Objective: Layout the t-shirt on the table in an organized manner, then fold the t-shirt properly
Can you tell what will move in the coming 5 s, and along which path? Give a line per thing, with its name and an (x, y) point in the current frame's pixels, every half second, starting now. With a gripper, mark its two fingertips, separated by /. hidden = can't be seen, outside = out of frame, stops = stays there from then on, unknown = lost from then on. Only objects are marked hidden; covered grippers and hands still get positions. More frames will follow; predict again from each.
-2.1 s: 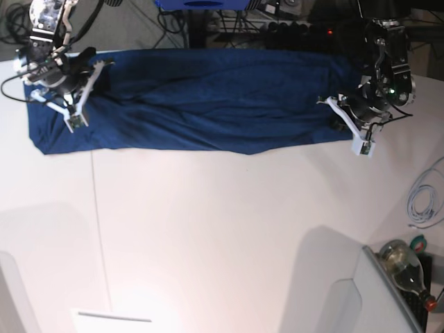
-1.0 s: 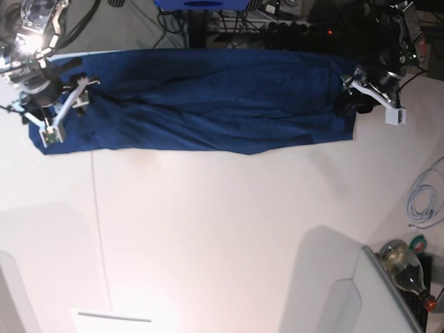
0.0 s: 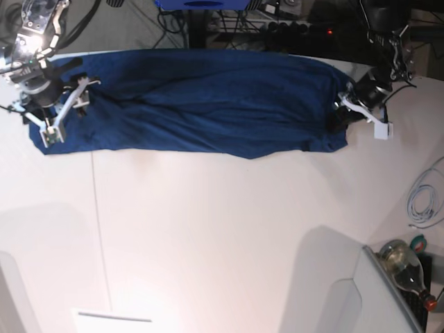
dark blue t-shirt: (192, 103) (221, 106) (196, 106) (182, 106) (176, 106) (171, 107) (165, 107) (161, 108) stops
robot's left gripper: (333, 122)/(331, 122) (364, 133)/(362, 133) (279, 126)/(276, 125) (225, 127)/(222, 126) (209, 123)/(206, 122) (204, 125)/(201, 124) (168, 126)/(163, 124) (173, 130)/(159, 123) (154, 139)/(134, 126) (370, 106)/(370, 106) (381, 86)/(381, 86)
robot's right gripper: (81, 119)/(55, 125) (81, 119)/(55, 125) (81, 120)/(55, 126) (79, 120)/(53, 126) (79, 120)/(53, 126) (79, 120)/(53, 126) (79, 120)/(53, 126) (79, 120)/(53, 126) (79, 120)/(53, 126) (133, 129)/(120, 137) (221, 89)/(203, 119)

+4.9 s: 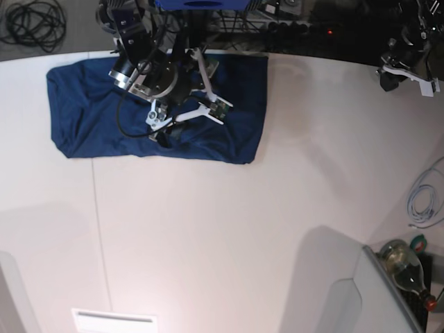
robot's left gripper: (385, 87)/(385, 87) (380, 86)/(380, 86) (380, 87)/(380, 87) (379, 88)/(379, 88) (370, 88)/(369, 88) (370, 88)/(370, 88) (367, 95)/(367, 95) (368, 96)/(368, 96) (336, 102)/(336, 102) (294, 121)/(294, 121) (245, 121)/(245, 121)
robot's right gripper: (218, 92)/(199, 122) (212, 100)/(208, 107) (175, 90)/(174, 91) (154, 77)/(147, 84) (169, 110)/(162, 118) (149, 141)/(148, 142) (156, 120)/(155, 121) (125, 112)/(124, 113) (46, 135)/(20, 140) (58, 124)/(34, 114) (96, 119)/(76, 116)

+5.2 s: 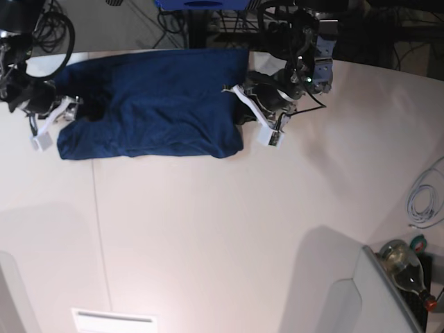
dark blue t-shirt: (153, 105) (153, 109) (148, 109) (154, 109) (160, 109) (162, 109) stops
robot's left gripper: (232, 118)/(232, 118) (218, 115)/(218, 115) (194, 116)/(194, 116) (193, 118)/(193, 118) (200, 119)/(200, 119) (318, 112)/(318, 112) (361, 93)/(361, 93) (361, 95)/(361, 95) (359, 94)/(359, 94) (360, 97)/(359, 97) (343, 101)/(343, 101)
robot's right gripper: (98, 119)/(79, 116) (91, 132)/(89, 132) (119, 130)/(116, 131) (148, 131)/(146, 132) (169, 120)/(155, 124) (196, 106)/(178, 116) (210, 120)/(190, 135) (136, 134)/(135, 134) (195, 150)/(194, 150) (166, 106)/(165, 106) (205, 87)/(205, 87)

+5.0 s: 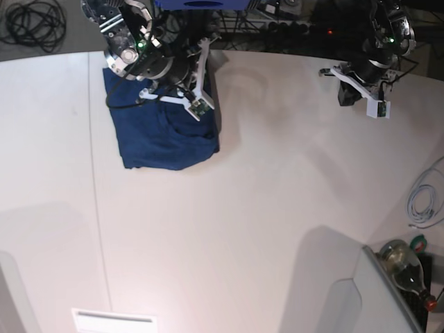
dark blue t-shirt: (164, 110) (164, 110) (164, 110) (164, 110) (164, 110) (166, 109) (193, 115) (205, 122) (185, 129) (175, 130) (172, 129)
robot's left gripper: (343, 101)/(343, 101) (335, 100)/(335, 100) (290, 109)/(266, 104) (235, 102)/(211, 98) (216, 118)/(192, 112) (200, 112)/(198, 111) (229, 134)/(227, 132) (225, 165)/(225, 162) (180, 163)/(180, 161) (167, 162)/(167, 160) (165, 163)/(165, 160)
robot's right gripper: (205, 87)/(205, 87) (218, 90)/(217, 91) (125, 125)/(124, 125) (118, 126)/(118, 126) (99, 132)/(99, 132) (80, 134)/(79, 135) (77, 135)/(76, 135) (68, 127)/(68, 127) (72, 121)/(72, 121) (73, 121)/(72, 121) (76, 115)/(75, 115)

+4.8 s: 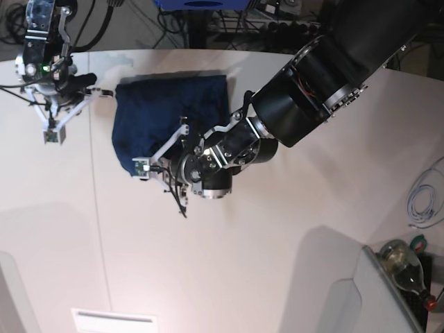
robot's left gripper: (166, 163)/(166, 160) (163, 177)/(166, 156) (168, 207)/(173, 182) (184, 201)/(184, 201) (202, 119)/(202, 119) (223, 84)/(223, 84) (267, 109)/(267, 109) (306, 22)/(306, 22) outside outside outside
robot's right gripper: (75, 115)/(75, 115) (76, 115)/(75, 115) (75, 121)/(75, 121) (77, 120)/(76, 120) (137, 113)/(136, 113) (139, 99)/(138, 99) (117, 109)/(116, 109) (88, 16)/(88, 16) outside outside (125, 11)/(124, 11)

